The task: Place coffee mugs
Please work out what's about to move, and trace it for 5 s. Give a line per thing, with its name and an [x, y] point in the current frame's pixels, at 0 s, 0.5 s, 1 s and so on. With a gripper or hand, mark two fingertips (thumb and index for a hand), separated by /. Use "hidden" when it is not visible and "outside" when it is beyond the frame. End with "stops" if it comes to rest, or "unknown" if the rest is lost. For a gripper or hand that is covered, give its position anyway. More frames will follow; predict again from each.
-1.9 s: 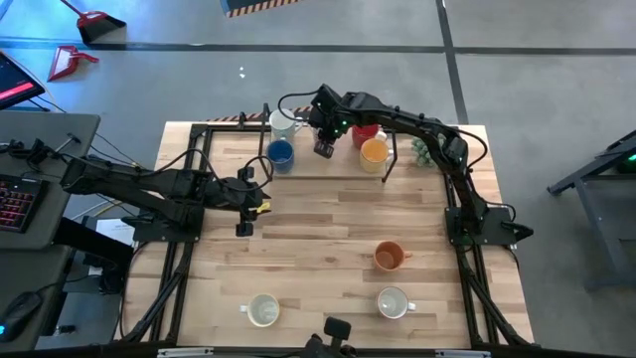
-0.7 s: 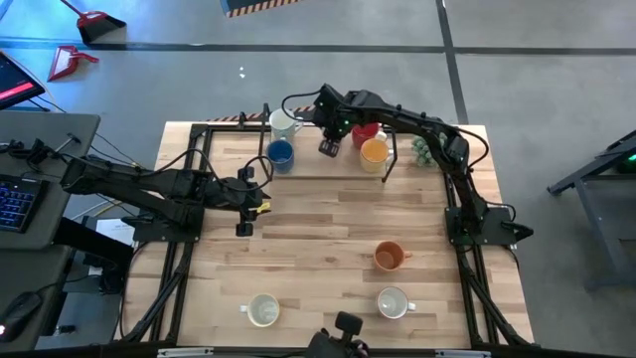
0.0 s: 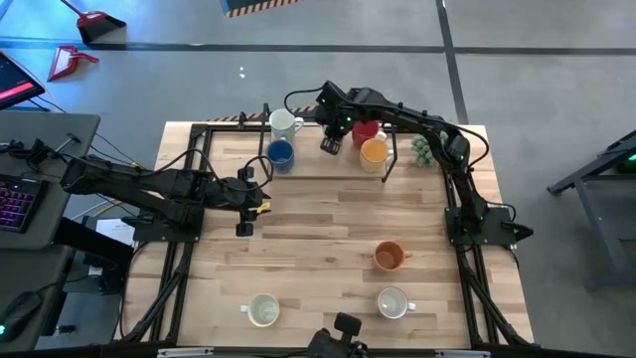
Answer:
robot's right gripper: [327, 137]/[327, 136] [328, 137]/[328, 137] [329, 136]/[329, 135] [329, 136]/[329, 135] [330, 138]/[331, 135] [328, 138]/[330, 133] [325, 131]/[327, 126] [331, 179]/[331, 173] [337, 217]/[337, 211] [349, 239]/[348, 232] [373, 240]/[373, 233]

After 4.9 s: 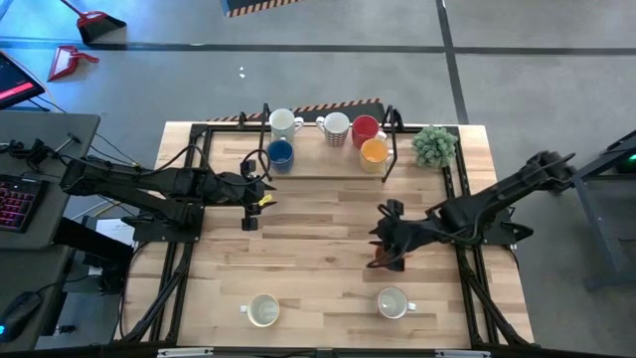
terracotta orange mug: [390, 257] [390, 257] [390, 257] [390, 257] [390, 257] [388, 255] [380, 235] [361, 206] [322, 180] [322, 166] [328, 160]
robot's right gripper: [369, 242]/[369, 235] [381, 240]/[381, 233] [386, 243]/[386, 236] [384, 248]/[384, 241] [384, 249]/[385, 242] [381, 247]/[382, 242] [372, 225]/[372, 225] [356, 188]/[356, 188] [319, 168]/[319, 168] [325, 160]/[325, 160] [337, 152]/[337, 152]

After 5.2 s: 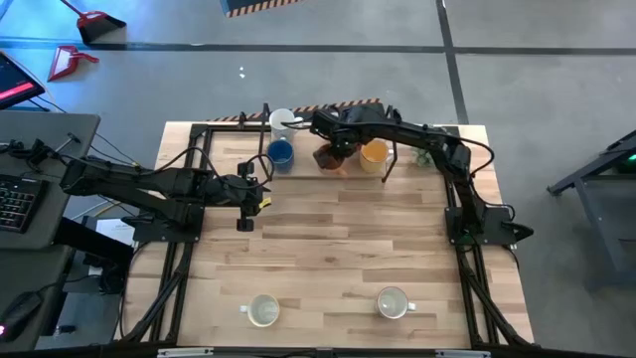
robot's left gripper: [271, 192]/[271, 203] [271, 192]/[271, 203] [271, 192]/[271, 203] [271, 192]/[271, 203] [270, 192]/[270, 203] [269, 192]/[269, 204] [269, 192]/[269, 204] [269, 192]/[269, 204] [272, 191]/[272, 202] [276, 191]/[277, 203] [278, 180]/[281, 191]
robot's right gripper: [338, 154]/[338, 154] [346, 150]/[346, 150] [348, 149]/[348, 149] [343, 157]/[343, 157] [345, 153]/[345, 153] [344, 151]/[346, 150] [341, 150]/[345, 148] [342, 143]/[346, 139] [350, 165]/[353, 159] [351, 190]/[353, 185] [360, 189]/[361, 184]

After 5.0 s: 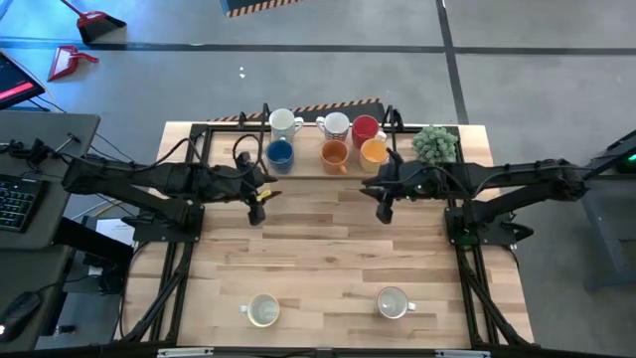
human hand: outside outside outside outside [292, 350]/[301, 331] [292, 349]/[301, 331] [295, 344]/[303, 326] [294, 341]/[302, 324] [295, 338]/[302, 322] [296, 335]/[303, 318] [298, 329]/[306, 313]
robot's left gripper: [278, 180]/[281, 191] [279, 170]/[283, 182] [307, 134]/[309, 145] [329, 126]/[329, 136] [330, 125]/[329, 135] [330, 124]/[330, 131] [331, 128]/[330, 134] [329, 124]/[329, 131] [334, 128]/[332, 134] [334, 109]/[334, 116] [335, 117]/[335, 124]
robot's right gripper: [360, 189]/[361, 184] [347, 168]/[349, 163] [347, 166]/[350, 161] [354, 174]/[357, 169] stops

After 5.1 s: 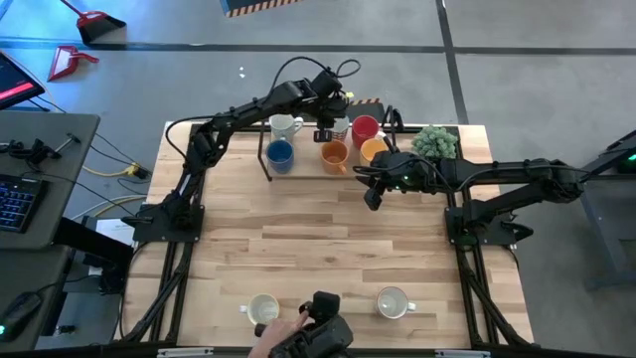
human hand: [299, 328]/[307, 311] [295, 324]/[303, 306] [294, 326]/[302, 308] [294, 327]/[301, 310] [293, 328]/[301, 311] [293, 329]/[300, 312] [295, 333]/[301, 318] [298, 338]/[303, 324] [300, 342]/[304, 329] [301, 339]/[305, 326] [301, 338]/[306, 324]
robot's right gripper: [356, 177]/[358, 173] [355, 179]/[358, 174] [355, 181]/[357, 176] [355, 182]/[357, 178] [354, 183]/[356, 179] [354, 184]/[356, 179] [354, 184]/[356, 179] [354, 184]/[356, 179] [354, 184]/[356, 179] [354, 186]/[356, 182] [353, 190]/[355, 185]

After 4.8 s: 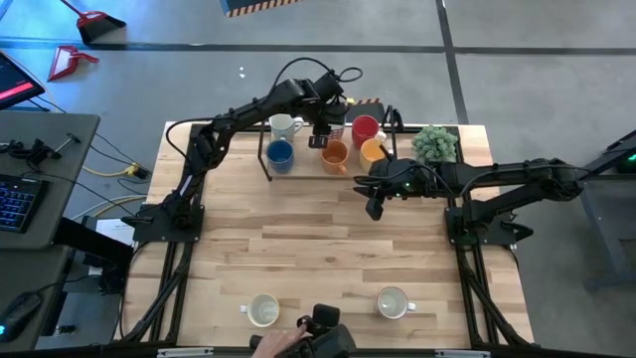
human hand: [301, 338]/[306, 324] [301, 338]/[307, 324] [301, 337]/[307, 324] [302, 336]/[309, 323] [302, 335]/[308, 323] [301, 338]/[307, 326] [297, 339]/[303, 329] [294, 341]/[299, 331] [293, 345]/[297, 334] [292, 348]/[297, 336] [291, 351]/[297, 338]
robot's left gripper: [331, 123]/[331, 130] [331, 125]/[330, 132] [332, 126]/[331, 133] [332, 129]/[331, 135] [333, 127]/[332, 133] [333, 130]/[333, 130] [328, 131]/[328, 131] [325, 132]/[325, 132] [323, 133]/[323, 133] [324, 133]/[324, 133] [326, 124]/[326, 124]

